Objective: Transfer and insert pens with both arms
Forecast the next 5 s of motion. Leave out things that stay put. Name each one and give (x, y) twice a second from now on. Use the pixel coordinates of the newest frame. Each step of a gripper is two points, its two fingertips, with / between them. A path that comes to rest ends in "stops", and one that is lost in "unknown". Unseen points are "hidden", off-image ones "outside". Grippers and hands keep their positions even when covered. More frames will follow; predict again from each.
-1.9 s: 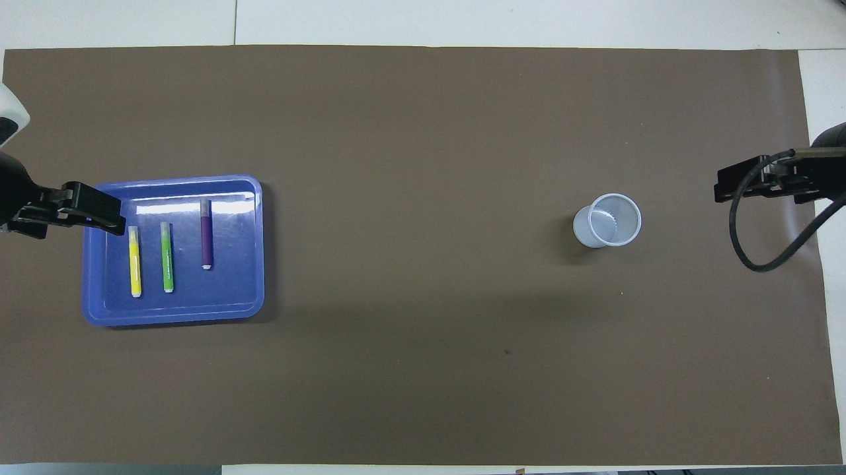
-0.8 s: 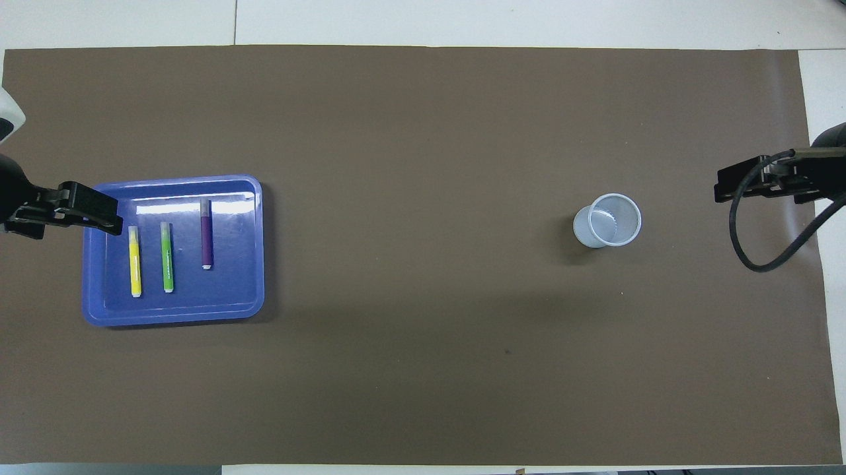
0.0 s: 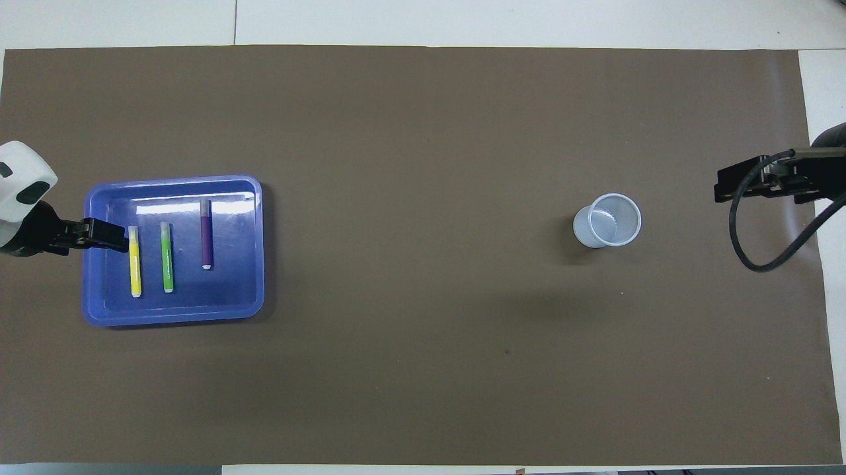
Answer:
yellow pen: (135, 261) (135, 261) (135, 261) (135, 261) (135, 261) (135, 261) (132, 261) (126, 253) (138, 238) (198, 226) (271, 219)
robot's left gripper: (121, 244)/(64, 247) (146, 252)/(98, 253) (149, 259)/(108, 258) (150, 260)/(114, 260) (149, 260)/(118, 260) (143, 259)/(122, 259) (135, 258)/(127, 258) (128, 252)/(120, 252) (133, 233)/(124, 235) (200, 212)/(193, 221) (275, 210)/(271, 221)
robot's right gripper: (795, 195)/(720, 194) (795, 195)/(720, 194) (795, 195)/(720, 194) (795, 195)/(720, 194) (795, 195)/(720, 194) (792, 195)/(717, 195) (788, 195)/(713, 195) (782, 195)/(707, 196) (769, 197)/(694, 197) (678, 204)/(611, 197) (537, 210)/(477, 184)

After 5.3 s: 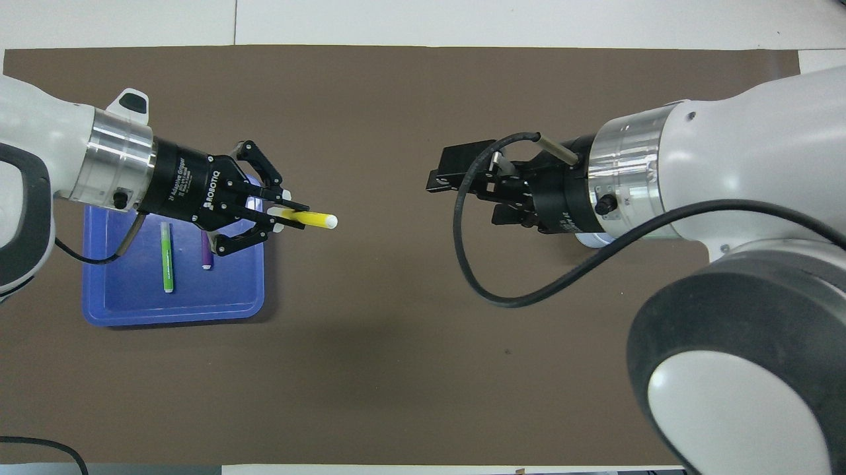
yellow pen: (303, 216) (354, 215) (367, 213) (369, 212) (371, 212) (375, 212) (378, 212) (497, 202) (595, 201) (631, 218) (628, 223)
robot's left gripper: (312, 210)/(309, 222) (362, 210)/(362, 222) (364, 207)/(365, 219) (365, 206)/(366, 218) (369, 206)/(370, 218) (371, 206)/(372, 219) (371, 202)/(372, 221) (348, 169)/(355, 239) (298, 170)/(304, 235) (220, 164)/(220, 228) (210, 180)/(195, 238)
robot's right gripper: (481, 215)/(421, 184) (431, 232)/(369, 205) (430, 216)/(371, 191) (424, 211)/(370, 190) (407, 209)/(373, 196) (398, 203)/(384, 198) (405, 203)/(394, 199) (515, 180)/(503, 178) (631, 186)/(620, 187) (653, 205)/(642, 207) (648, 211)/(638, 213)

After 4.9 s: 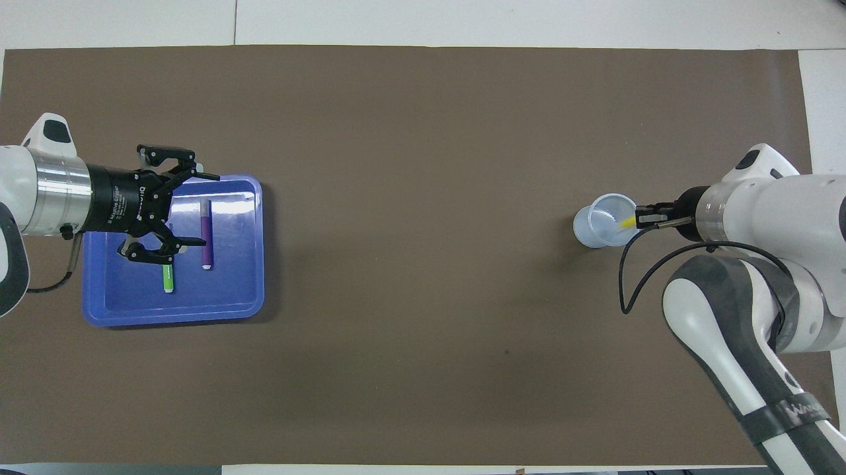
green pen: (167, 257) (167, 257) (167, 257) (167, 257) (167, 257) (163, 258) (158, 259) (155, 255) (152, 248) (176, 226) (241, 190)
robot's left gripper: (213, 178)/(201, 237) (201, 200)/(171, 241) (192, 219)/(147, 231) (178, 217)/(134, 224) (180, 223)/(142, 227) (173, 230)/(139, 231) (164, 232)/(153, 232) (161, 233)/(153, 233) (147, 225)/(139, 227) (178, 196)/(172, 204) (249, 174)/(247, 186)
robot's right gripper: (649, 211)/(639, 213) (645, 212)/(636, 214) (649, 212)/(638, 214) (668, 207)/(627, 215) (691, 186)/(636, 195) (749, 181)/(682, 185) (792, 192)/(718, 195) (795, 193)/(721, 196) (803, 195)/(728, 197) (799, 196)/(724, 198) (794, 201)/(720, 201)

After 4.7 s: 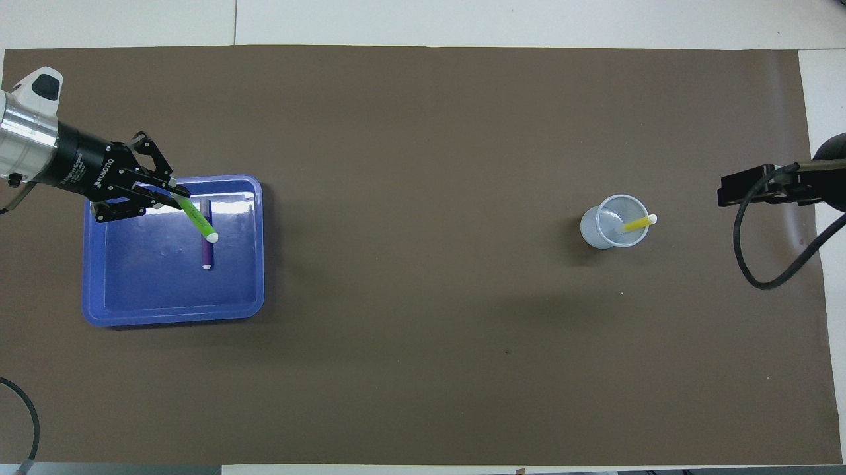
green pen: (193, 214) (277, 177) (362, 201) (419, 225) (447, 236) (445, 231) (443, 228) (443, 228) (447, 225) (493, 221) (595, 221)
robot's left gripper: (206, 184)/(202, 194) (282, 173)/(281, 185) (378, 218)/(378, 230) (422, 236)/(424, 248) (426, 236)/(428, 248) (425, 230)/(427, 242) (424, 229)/(427, 241) (424, 229)/(427, 241) (422, 222)/(426, 239) (400, 191)/(419, 256) (358, 174)/(378, 236)
robot's right gripper: (795, 200)/(720, 200) (783, 202)/(711, 202) (649, 200)/(586, 183) (519, 215)/(454, 192) (504, 220)/(440, 204) (505, 233)/(443, 220) (501, 227)/(444, 216) (473, 217)/(459, 214) (471, 214)/(459, 212) (504, 209)/(491, 208) (626, 208)/(615, 211)

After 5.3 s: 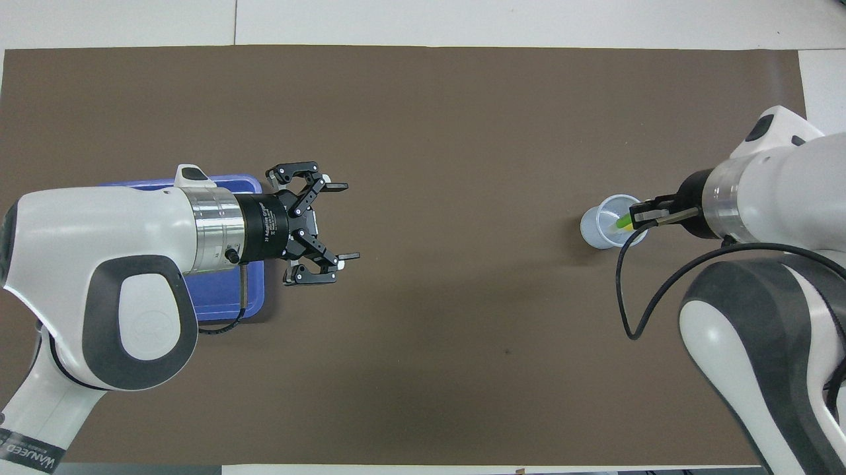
green pen: (629, 219) (638, 229) (629, 233) (621, 236) stops
purple pen: hidden (206, 235) (206, 235) (206, 235) (206, 235) (206, 235) (210, 235) (204, 235) (189, 232) (201, 218) (266, 205)
robot's left gripper: (340, 191)/(349, 254) (292, 202)/(281, 261) (248, 214)/(210, 251) (222, 225)/(173, 232) (229, 228)/(182, 224) (231, 230)/(188, 225) (222, 229)/(205, 227) (213, 228)/(205, 228) (191, 223)/(183, 223) (199, 205)/(191, 209) (276, 192)/(271, 203)
robot's right gripper: (657, 211)/(646, 213) (659, 221)/(648, 223) (646, 226)/(636, 228) (636, 224)/(626, 226) (635, 225)/(623, 227) (651, 221)/(610, 230) (660, 208)/(612, 218) (701, 187)/(645, 197) (772, 185)/(704, 189) (784, 193)/(713, 195) (697, 194)/(631, 187)

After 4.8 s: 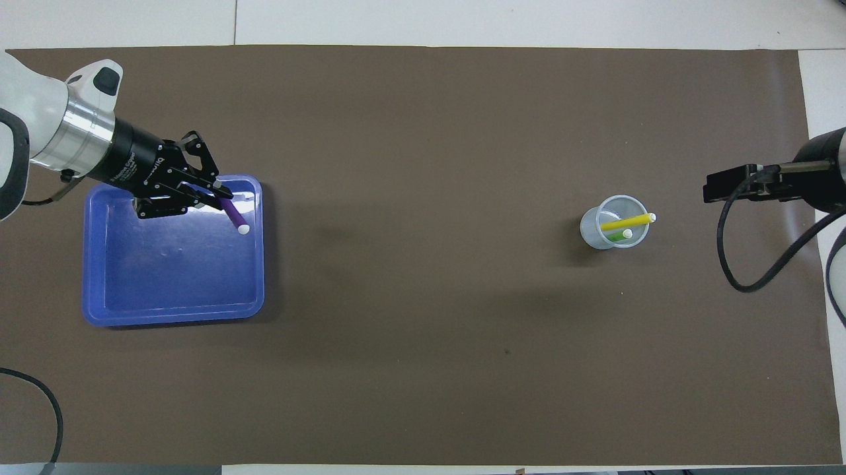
purple pen: (227, 207) (316, 202) (401, 229) (438, 241) (437, 239) (435, 236) (435, 233) (476, 219) (568, 199) (625, 191) (622, 201)
robot's left gripper: (240, 194)/(234, 202) (319, 192)/(316, 204) (407, 226)/(406, 239) (434, 237)/(435, 249) (432, 232)/(434, 244) (432, 230)/(433, 242) (430, 225)/(432, 239) (410, 192)/(423, 259) (346, 182)/(355, 246) (298, 171)/(303, 233) (254, 158)/(254, 219)
robot's right gripper: (765, 194)/(694, 194) (602, 201)/(539, 187) (500, 211)/(438, 185) (481, 217)/(421, 198) (486, 233)/(428, 221) (459, 233)/(436, 229) (452, 227)/(440, 225) (491, 214)/(479, 213) (605, 183)/(594, 185) (653, 183)/(643, 186) (642, 189)/(632, 192)

